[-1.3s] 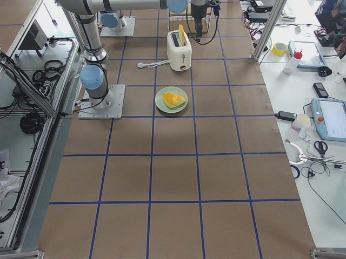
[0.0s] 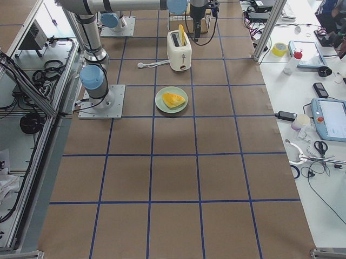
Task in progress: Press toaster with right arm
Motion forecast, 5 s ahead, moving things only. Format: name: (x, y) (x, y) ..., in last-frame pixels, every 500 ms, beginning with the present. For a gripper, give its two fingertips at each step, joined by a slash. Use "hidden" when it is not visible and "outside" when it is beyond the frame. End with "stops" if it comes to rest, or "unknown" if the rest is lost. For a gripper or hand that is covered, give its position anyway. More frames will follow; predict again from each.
black robot gripper: (196, 42)/(196, 40) (189, 39)/(188, 38) (186, 41)/(184, 41) (185, 48)/(183, 48) (184, 54)/(183, 54) (184, 56)/(183, 56) (184, 58)/(183, 58) (184, 61)/(183, 61) (184, 62)/(183, 62) (185, 58)/(184, 58) (186, 55)/(185, 55)

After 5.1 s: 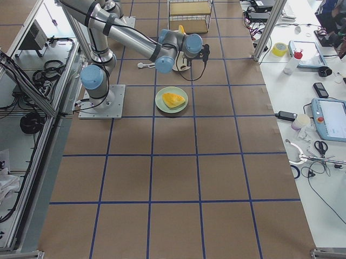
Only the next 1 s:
black robot gripper: (187, 54)/(185, 54) (190, 44)/(188, 44) (193, 35)/(192, 35)

